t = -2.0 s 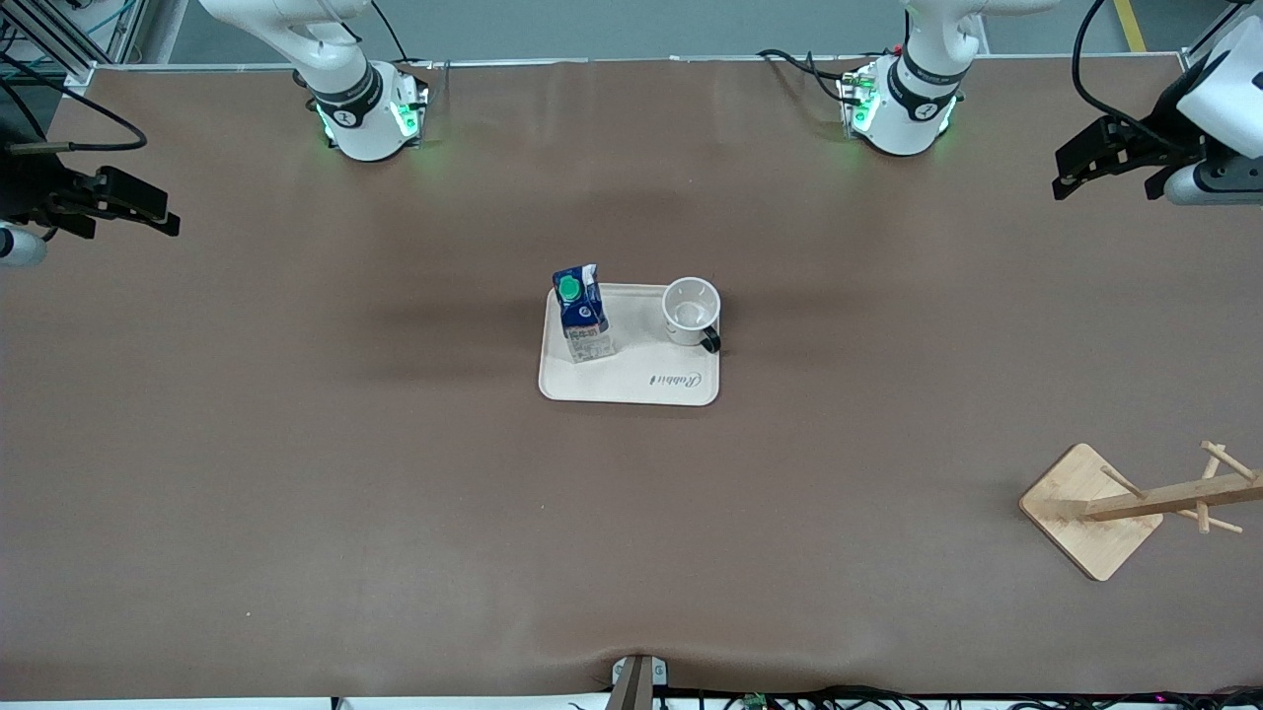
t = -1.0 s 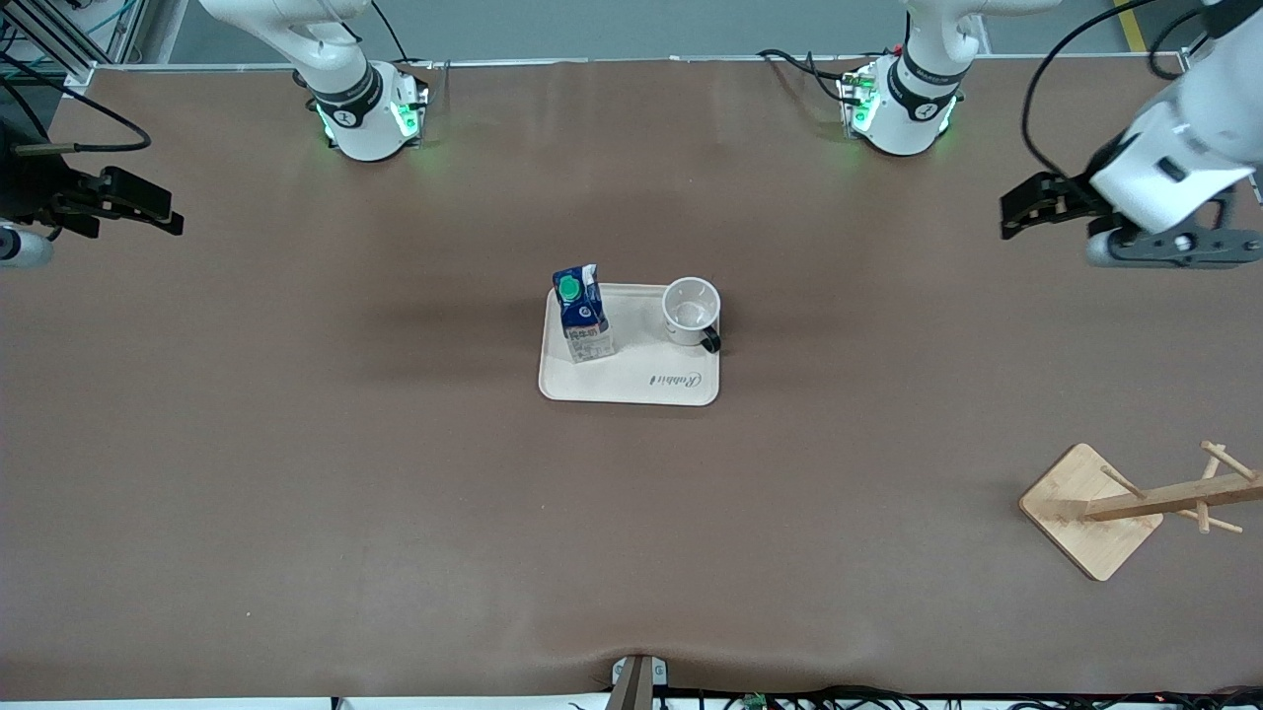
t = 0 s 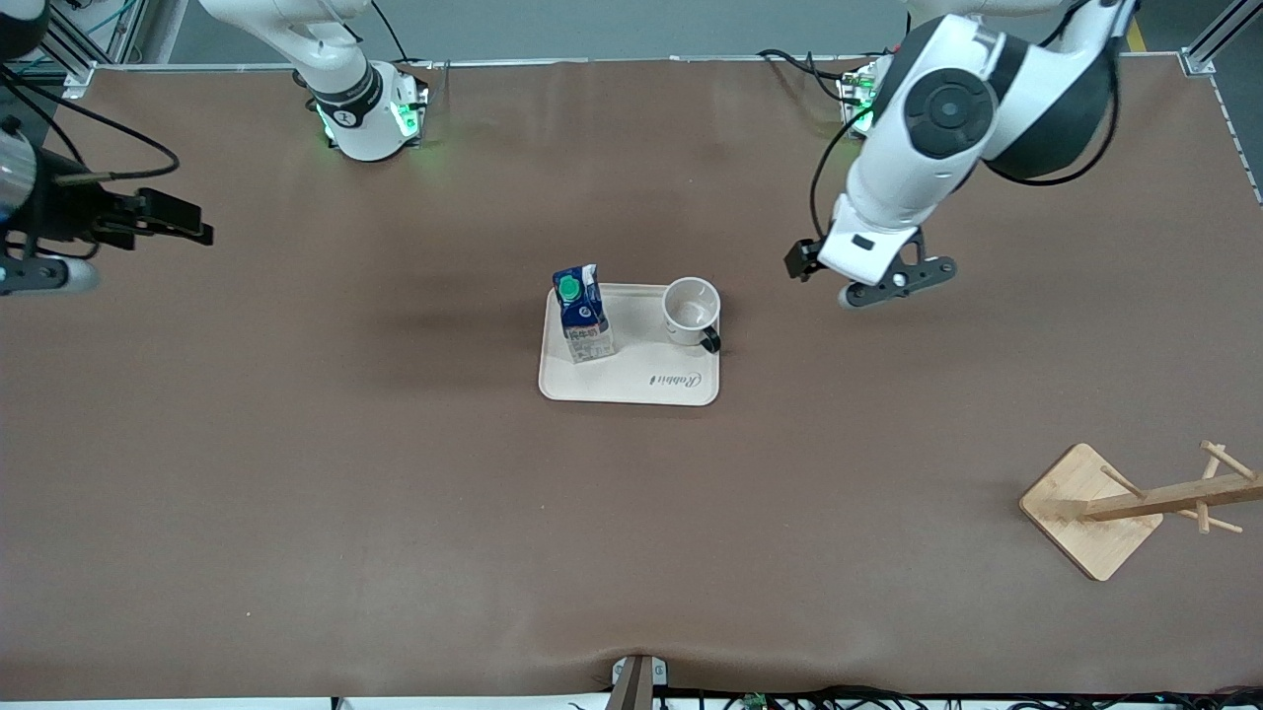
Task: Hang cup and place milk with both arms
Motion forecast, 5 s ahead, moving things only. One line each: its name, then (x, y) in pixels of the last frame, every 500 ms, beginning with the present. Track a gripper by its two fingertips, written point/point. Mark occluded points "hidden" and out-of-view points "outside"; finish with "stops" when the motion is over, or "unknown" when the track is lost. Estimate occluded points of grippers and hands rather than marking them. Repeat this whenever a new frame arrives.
white smiley mug: (693, 312) (693, 312) (693, 312) (693, 312) (693, 312) (699, 318) (710, 331) (753, 335) (813, 326) (882, 323) (950, 321)
robot's left gripper: (802, 275)/(862, 256) (755, 276)/(809, 254) (718, 287)/(765, 262) (704, 295)/(739, 272) (698, 305)/(723, 288) (706, 310)/(711, 307) (728, 314)/(731, 312) (778, 317)/(782, 315) (843, 310)/(847, 309) (927, 317)/(932, 316) (989, 315)/(994, 315)
robot's right gripper: (141, 243)/(213, 238) (185, 257)/(248, 251) (194, 249)/(256, 243) (207, 250)/(270, 242) (224, 266)/(285, 260) (232, 292)/(292, 287) (299, 331)/(356, 323) (401, 326)/(458, 317) (480, 305)/(537, 293) (528, 299)/(584, 286) (548, 307)/(602, 293)

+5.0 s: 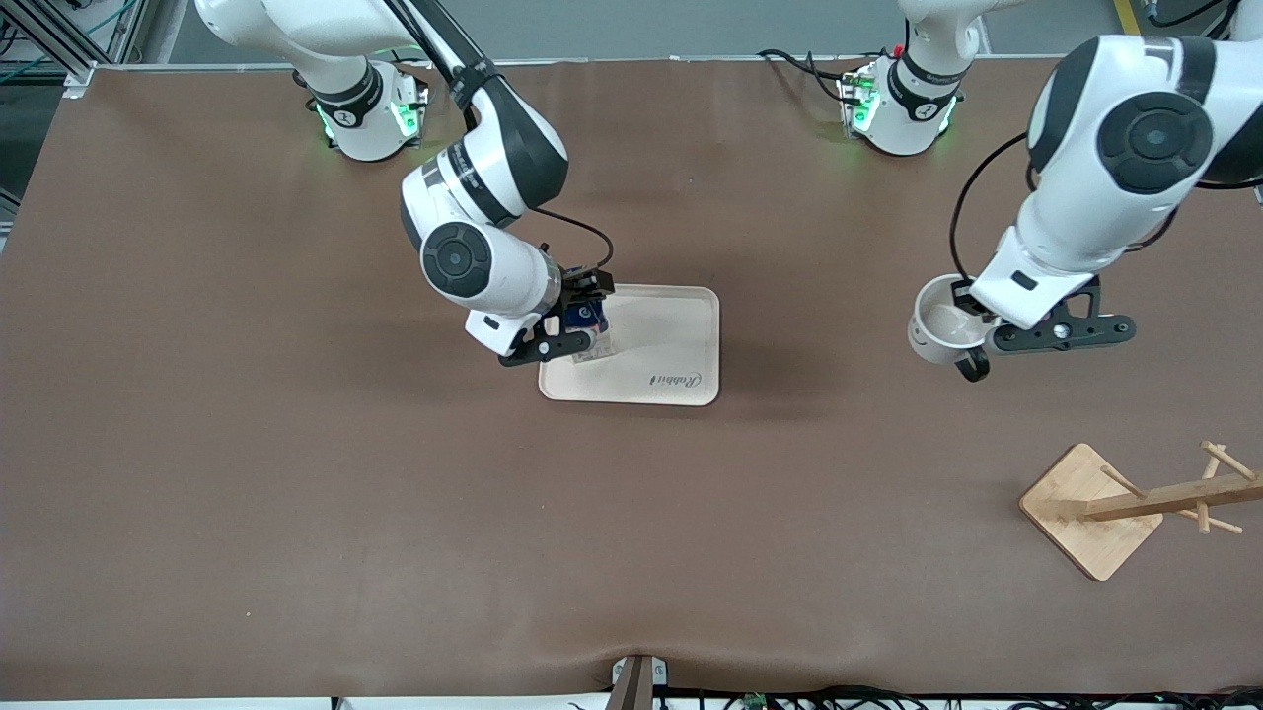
blue and white milk carton: (586, 316) (600, 312) (546, 283) (430, 295) (313, 308) (271, 312) stops
white smiley mug: (947, 321) (996, 318) (1059, 318) (1087, 325) (1116, 333) (1138, 361) (1157, 378) (1181, 386) (1189, 394) (1203, 404) (1210, 428)
robot's left gripper: (986, 316)/(991, 315) (1039, 316)/(1044, 316) (1103, 318)/(1109, 319) (1129, 321)/(1135, 322) (1167, 329)/(1173, 331) (1184, 371)/(1190, 373) (1206, 389)/(1212, 392) (1233, 397)/(1239, 399) (1238, 405)/(1244, 407) (1258, 413)/outside outside
robot's right gripper: (547, 306)/(601, 293) (571, 308)/(605, 307) (519, 280)/(549, 282) (373, 311)/(406, 312) (239, 312)/(269, 314) (237, 311)/(265, 312) (236, 311)/(269, 311) (224, 307)/(279, 308) (202, 290)/(260, 291) (130, 326)/(199, 321) (77, 275)/(157, 265)

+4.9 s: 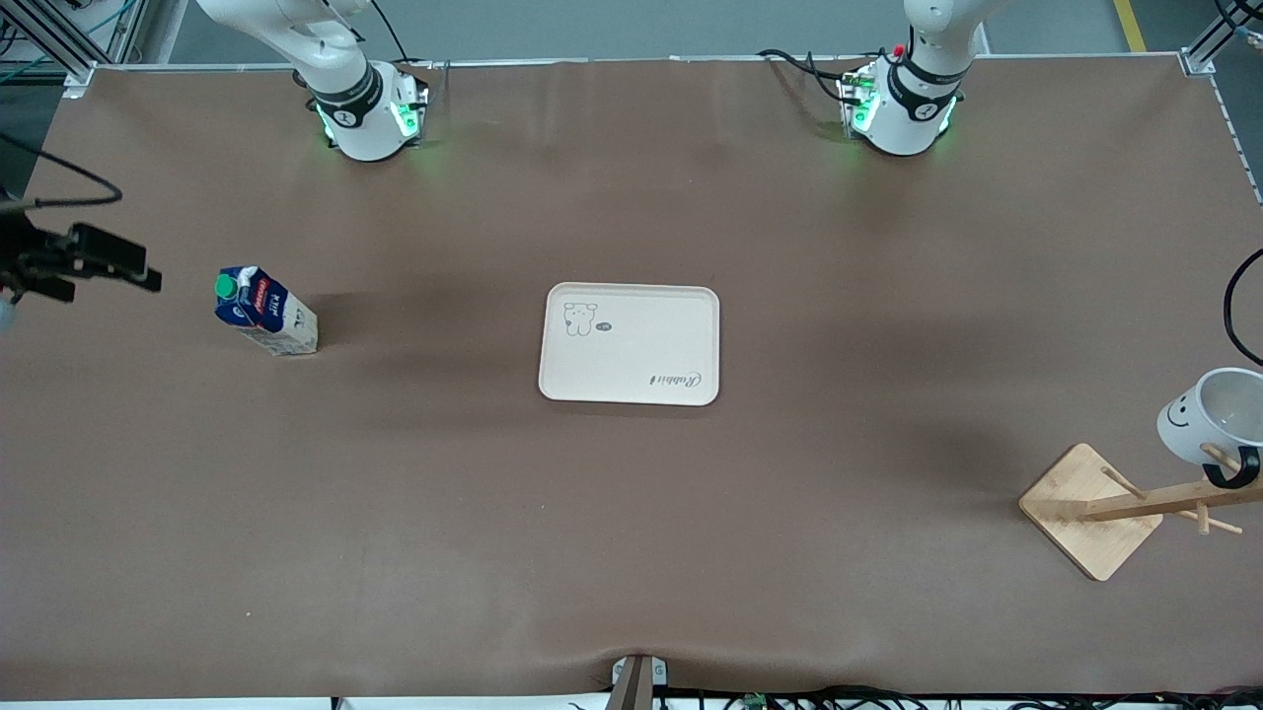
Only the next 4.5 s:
white smiley mug: (1214, 420) (1195, 459) (1183, 482) (1185, 465) (1186, 452) (1186, 453) (1186, 453) (1183, 460) (1180, 468) (1180, 471)
robot's left gripper: outside outside (1232, 422)/outside (1212, 381)/outside (1174, 330)/outside (1155, 319)/(1244, 317) (1141, 308)/(1233, 308) (1084, 244)/(1173, 247) (1057, 200)/(1144, 202) (1063, 209)/(1148, 211)
robot's right gripper: (77, 293)/(157, 283) (83, 241)/(160, 233) (78, 232)/(153, 225) (82, 235)/(159, 227) (67, 240)/(150, 234) stops

